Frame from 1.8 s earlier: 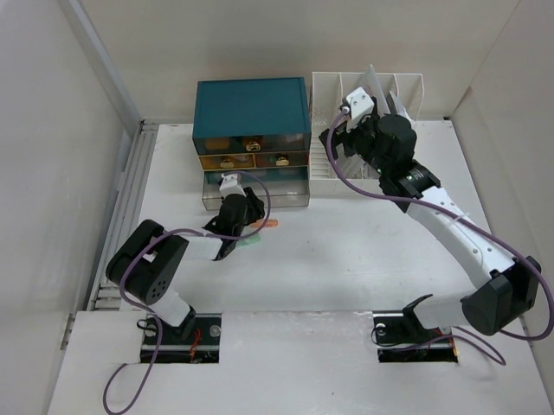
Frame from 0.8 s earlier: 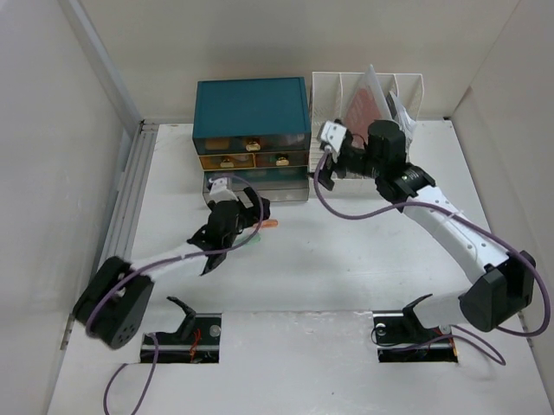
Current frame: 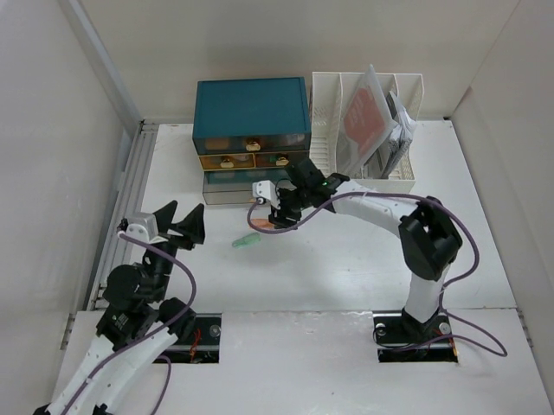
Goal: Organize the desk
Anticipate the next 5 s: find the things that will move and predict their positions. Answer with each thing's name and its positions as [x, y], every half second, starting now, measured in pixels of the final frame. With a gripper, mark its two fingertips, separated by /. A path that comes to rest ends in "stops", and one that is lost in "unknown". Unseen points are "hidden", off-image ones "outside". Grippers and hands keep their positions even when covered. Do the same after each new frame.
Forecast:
orange highlighter: [264, 223] [264, 223] [264, 224] [264, 226] [262, 231] [264, 229] hidden hidden hidden [284, 186] [284, 186]
robot's left gripper: [176, 200]/[201, 203] [173, 203]/[203, 211] stops
robot's right gripper: [275, 227]/[274, 210] [270, 226]/[272, 209] [267, 231]/[270, 214] [265, 230]/[267, 218] [265, 237]/[266, 231] [269, 218]/[270, 211] [274, 178]/[277, 171] [280, 185]/[286, 168] [257, 210]/[258, 191] [251, 257]/[248, 242] [251, 252]/[250, 237]

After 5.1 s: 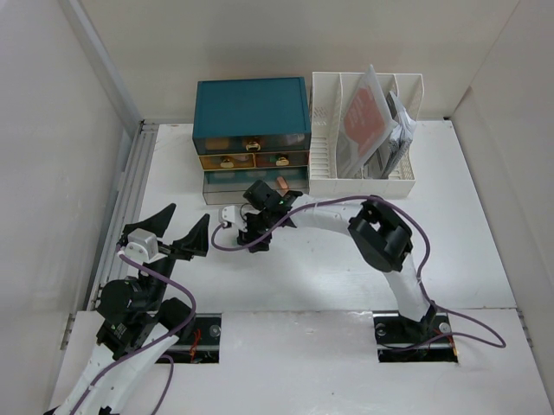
clear bottom drawer with gold knob: [256, 183] [256, 183] [256, 183] [256, 183] [256, 183] [256, 183] [256, 183] [256, 177] [256, 170] stops
robot's right gripper: [251, 252]/[250, 237] [251, 244]/[251, 237] [259, 185]/[261, 177] [277, 181]/[280, 174] [279, 181]/[283, 171] [261, 211]/[261, 211] [272, 195]/[272, 195] [277, 189]/[277, 189] [278, 179]/[278, 179] [280, 178]/[280, 178] [272, 208]/[273, 176]

